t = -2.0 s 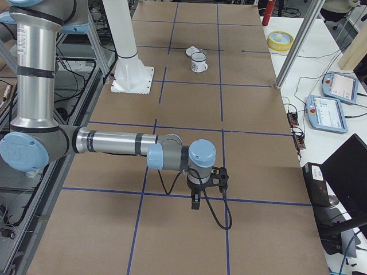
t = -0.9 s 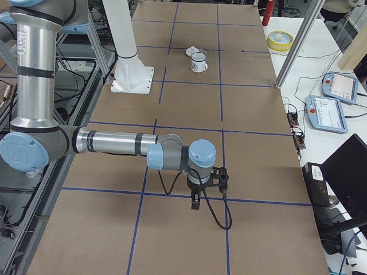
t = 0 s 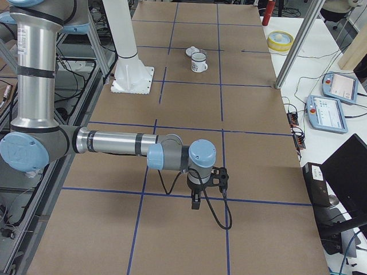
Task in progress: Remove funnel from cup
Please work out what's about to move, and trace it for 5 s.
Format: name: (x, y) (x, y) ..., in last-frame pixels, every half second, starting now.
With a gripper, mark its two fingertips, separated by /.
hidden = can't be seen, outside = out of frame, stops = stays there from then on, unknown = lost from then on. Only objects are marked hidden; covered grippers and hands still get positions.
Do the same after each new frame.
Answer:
clear glass funnel: (199, 56) (199, 56) (199, 56) (199, 56) (199, 56) (199, 57) (199, 55) (201, 53) (215, 48) (230, 43) (241, 42)
robot's left gripper: outside (225, 14)/(226, 17) (211, 38)/(214, 42) (203, 52)/(207, 58) (199, 56)/(203, 63) (198, 57)/(202, 65) (199, 61)/(200, 63) (199, 56)/(199, 57) (210, 37)/(211, 37) (233, 30)/(234, 30) (248, 39)/(249, 39)

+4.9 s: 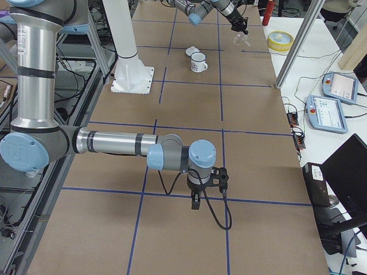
clear glass funnel: (241, 40) (242, 48) (243, 53) stops
robot's left gripper: (246, 36)/(247, 36) (248, 45)/(249, 44) (245, 49)/(246, 49) (243, 51)/(246, 49) (237, 46)/(245, 42) (218, 34)/(222, 36) (202, 31)/(204, 37) (196, 42)/(196, 48) (193, 45)/(192, 51) (191, 46)/(191, 52) (191, 49)/(190, 55)

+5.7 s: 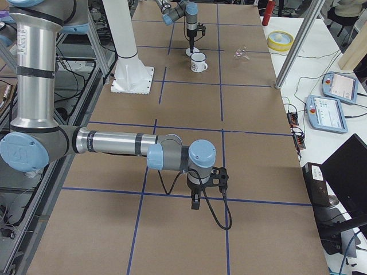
robot's left gripper: (191, 48)/(191, 55) (191, 48)/(190, 54) (191, 49)/(190, 54) (191, 49)/(191, 54) (192, 48)/(192, 53) (193, 48)/(193, 52) (193, 48)/(193, 53) (193, 48)/(193, 53) (193, 49)/(193, 52) (192, 48)/(192, 50) (195, 43)/(195, 46)

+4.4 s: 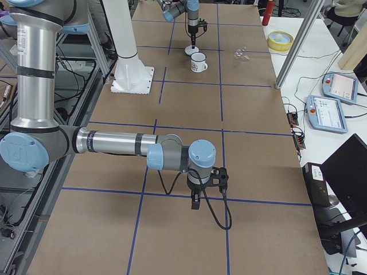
white cup lid: (192, 50) (194, 46) (196, 48) (198, 50) (200, 52) (199, 52) (198, 53) stops
robot's left gripper: (192, 48)/(192, 50) (194, 44)/(194, 47) (200, 40)/(200, 43) (202, 45)/(203, 47) (201, 49)/(201, 52) (199, 51)/(200, 53) (199, 51)/(199, 53) (199, 51)/(200, 54) (199, 52)/(200, 55) (199, 50)/(201, 55) (203, 38)/(205, 44)

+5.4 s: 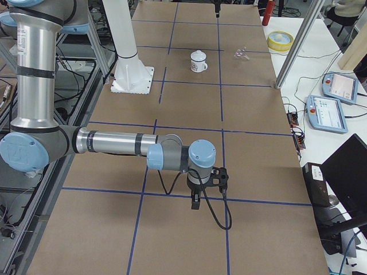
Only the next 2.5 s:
robot's left gripper: (218, 13)/(217, 19) outside outside stops

